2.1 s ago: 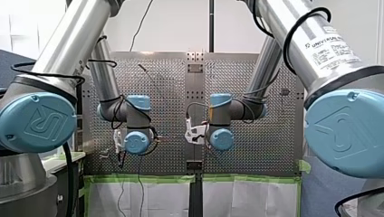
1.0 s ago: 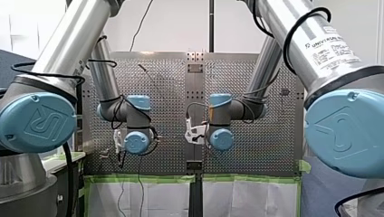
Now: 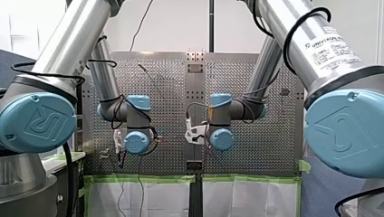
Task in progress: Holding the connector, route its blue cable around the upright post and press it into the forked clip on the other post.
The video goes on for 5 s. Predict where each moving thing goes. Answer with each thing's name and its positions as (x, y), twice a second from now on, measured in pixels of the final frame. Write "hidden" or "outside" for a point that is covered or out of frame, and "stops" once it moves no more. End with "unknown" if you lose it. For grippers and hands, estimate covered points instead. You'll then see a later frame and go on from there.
robot's right gripper: (206, 128) (206, 128) (206, 128) (206, 128) (206, 128) (206, 128) (206, 128) (206, 128) (206, 128) (202, 132) (205, 145)

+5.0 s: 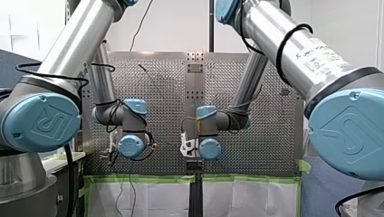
blue cable with connector: (134, 174) (134, 170) (138, 160) (138, 150) (136, 138) (134, 129) (131, 121) (127, 121) (124, 123) (120, 124) (120, 128)
robot's left gripper: (148, 138) (147, 128) (149, 108) (146, 99) (143, 82) (137, 60) (130, 47) (128, 53) (122, 61) (113, 63) (113, 73)
robot's right gripper: (205, 144) (205, 139) (202, 118) (199, 98) (193, 68) (188, 42) (185, 44) (182, 52) (178, 59) (179, 59) (183, 65)

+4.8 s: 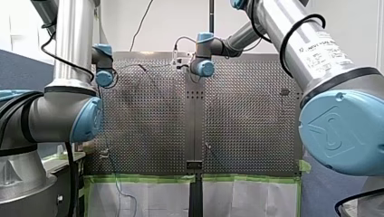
blue cable with connector: (119, 127) (122, 131) (125, 135) (129, 137) (134, 138) (138, 136) (142, 135) (147, 133) (150, 132) (152, 129) (153, 129)
robot's left gripper: (110, 72) (119, 79) (126, 88) (129, 88) stops
robot's right gripper: (181, 63) (186, 70) (186, 81) (186, 94) (189, 104) (192, 113) (199, 144) (208, 155) (217, 169) (226, 184) (229, 195)

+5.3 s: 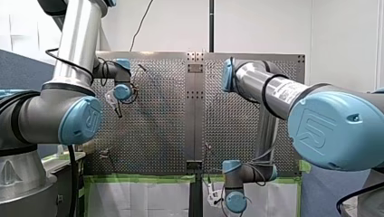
blue cable with connector: (154, 129) (154, 128) (155, 127) (157, 126) (158, 126) stops
robot's left gripper: (131, 89) (131, 89) (130, 89) (130, 89) (130, 93) (127, 93) (120, 86) (117, 65) (118, 37) (130, 25) (140, 47)
robot's right gripper: (230, 192) (231, 180) (236, 168) (247, 166) (242, 166) (244, 165) (246, 164) (249, 165) stops

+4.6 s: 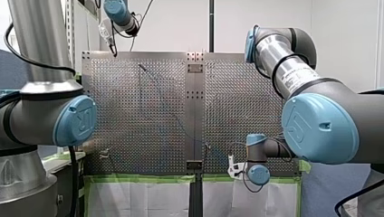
robot's left gripper: (132, 31) (142, 48) (141, 51) (134, 50) (130, 51) (130, 51) (130, 51) (132, 55) (142, 59) (146, 62) (150, 63)

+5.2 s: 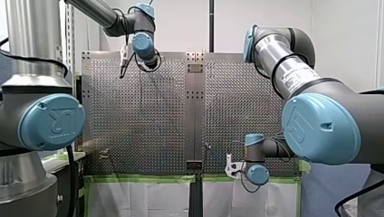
blue cable with connector: (161, 125) (162, 126) (162, 126) (161, 125) (161, 125) (161, 125) (162, 126) (163, 132) (165, 138) (165, 145) (166, 150)
robot's left gripper: (153, 63) (164, 71) (162, 80) (156, 67) (151, 75) (152, 75) (151, 80) (154, 95) (154, 108) (155, 123) (159, 137)
robot's right gripper: (245, 166) (246, 166) (246, 166) (246, 166) (246, 166) (246, 166) (246, 166) (246, 166) (246, 166) (243, 164) (237, 164)

